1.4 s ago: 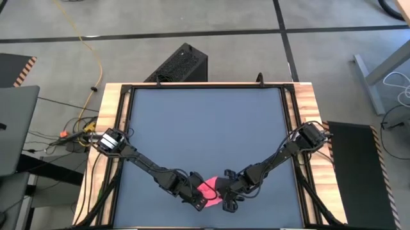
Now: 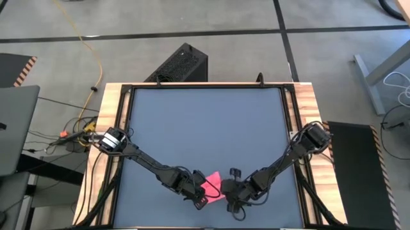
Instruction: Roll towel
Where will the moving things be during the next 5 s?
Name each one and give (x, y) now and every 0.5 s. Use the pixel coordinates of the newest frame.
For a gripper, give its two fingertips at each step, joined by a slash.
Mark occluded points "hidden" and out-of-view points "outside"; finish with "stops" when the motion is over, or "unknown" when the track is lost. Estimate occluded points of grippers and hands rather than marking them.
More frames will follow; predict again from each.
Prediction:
robot's left gripper: (196, 188)/(200, 193) (196, 188)/(200, 193) (196, 188)/(199, 193) (196, 188)/(200, 193) (195, 190)/(199, 195) (196, 190)/(199, 195) (195, 191)/(199, 196) (195, 192)/(199, 197) (195, 193)/(199, 198) (197, 194)/(201, 200) (208, 197)/(211, 203)
robot's right gripper: (223, 195)/(223, 190) (223, 200)/(223, 195) (221, 204)/(221, 198) (220, 207)/(219, 203) (222, 205)/(221, 199) (224, 200)/(221, 189) (220, 188)/(219, 177) (220, 186)/(219, 175) (222, 180)/(221, 177) (223, 181)/(223, 180) (223, 182)/(223, 180)

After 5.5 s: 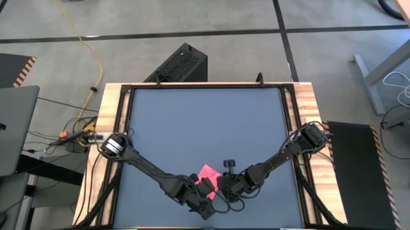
pink towel: (208, 183) (208, 183) (212, 192) (211, 192) (208, 193) (207, 196) (208, 201) (212, 206) (211, 207) stops
robot's left gripper: (209, 194)/(212, 201) (209, 192)/(213, 198) (212, 206)/(215, 211) (212, 207)/(212, 207) (207, 207)/(207, 207) (206, 212)/(206, 212) (204, 216)/(204, 216) (208, 222)/(208, 222) (208, 224)/(208, 224) (208, 226)/(208, 226) (204, 221)/(204, 221)
robot's right gripper: (224, 182)/(224, 180) (224, 182)/(224, 180) (224, 182)/(224, 180) (223, 180)/(223, 179) (220, 184)/(220, 184) (225, 190)/(225, 189) (222, 193)/(222, 192) (227, 194)/(227, 193) (228, 196)/(228, 195) (224, 201)/(224, 201) (222, 200)/(222, 199)

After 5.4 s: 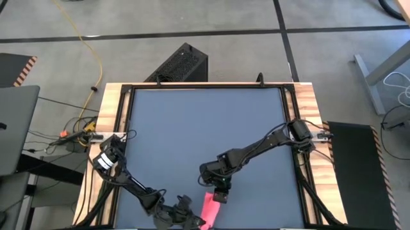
robot's left gripper: (202, 226)/(202, 226) (202, 227)/(202, 227) (202, 224)/(202, 224) (202, 221)/(202, 221) (201, 222)/(201, 222) (202, 221)/(202, 221) (204, 216)/(204, 216) stops
robot's right gripper: (220, 198)/(220, 197) (217, 201)/(217, 201) (213, 203)/(213, 203) (212, 201)/(212, 200) (211, 199)/(211, 199) (209, 199)/(209, 198) (213, 194)/(213, 193) (212, 193)/(213, 189) (204, 185)/(203, 180) (218, 197)/(218, 192) (217, 196)/(216, 192)

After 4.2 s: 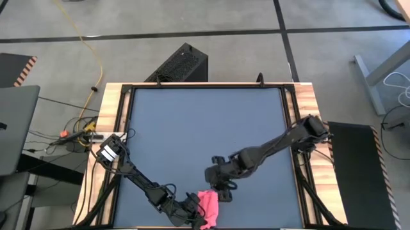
pink towel: (208, 209) (208, 209) (208, 209) (206, 209) (206, 208) (206, 208) (206, 208) (205, 209) (204, 209) (204, 209) (201, 202)
robot's right gripper: (211, 189)/(211, 183) (215, 193)/(214, 189) (221, 198)/(219, 194) (217, 208)/(215, 204) (215, 208)/(212, 200) (219, 202)/(215, 193) (214, 203)/(210, 195) (212, 209)/(207, 201) (213, 209)/(208, 202) (209, 200)/(208, 197) (206, 191)/(206, 190)

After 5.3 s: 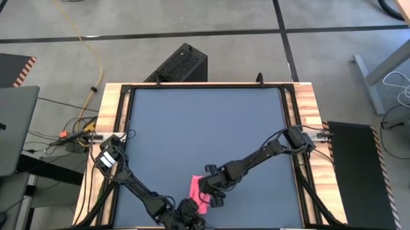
pink towel: (200, 195) (201, 182) (203, 179) (205, 176) (207, 174) (207, 172) (206, 171) (206, 169) stops
robot's left gripper: (204, 219)/(204, 220) (199, 213)/(199, 214) (191, 198)/(192, 199) (194, 190)/(195, 192) (194, 178)/(195, 179) (200, 182)/(201, 183) (204, 182)/(205, 182) (203, 184)/(204, 185) (201, 185)/(201, 186) (203, 180)/(204, 181) (208, 177)/(210, 178)
robot's right gripper: (208, 186)/(208, 185) (214, 175)/(214, 174) (210, 178)/(211, 178) (213, 182)/(214, 181) (212, 174)/(213, 173) (209, 171)/(210, 167) (209, 173)/(209, 164) (222, 163)/(221, 153) (229, 164)/(224, 156) (241, 160)/(238, 154) (243, 161)/(241, 155)

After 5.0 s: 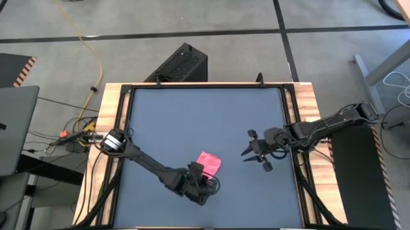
pink towel: (207, 167) (205, 167) (201, 162) (203, 161) (203, 161) (203, 161) (201, 161) (200, 161) (201, 161) (204, 161) (206, 162)
robot's left gripper: (208, 177)/(210, 178) (198, 179)/(199, 180) (195, 173)/(196, 174) (202, 166)/(203, 167) (198, 168)/(199, 169) (198, 170)/(199, 170) (198, 170)/(199, 171) (199, 174)/(200, 175) (198, 177)/(199, 178) (206, 182)/(206, 183) (205, 182)/(206, 183)
robot's right gripper: (243, 161)/(241, 155) (243, 161)/(241, 155) (233, 159)/(231, 154) (223, 163)/(221, 157) (222, 170)/(219, 165) (217, 167)/(213, 160) (215, 166)/(210, 157) (212, 163)/(208, 155) (212, 156)/(212, 156) (216, 156)/(216, 156) (223, 160)/(222, 159)

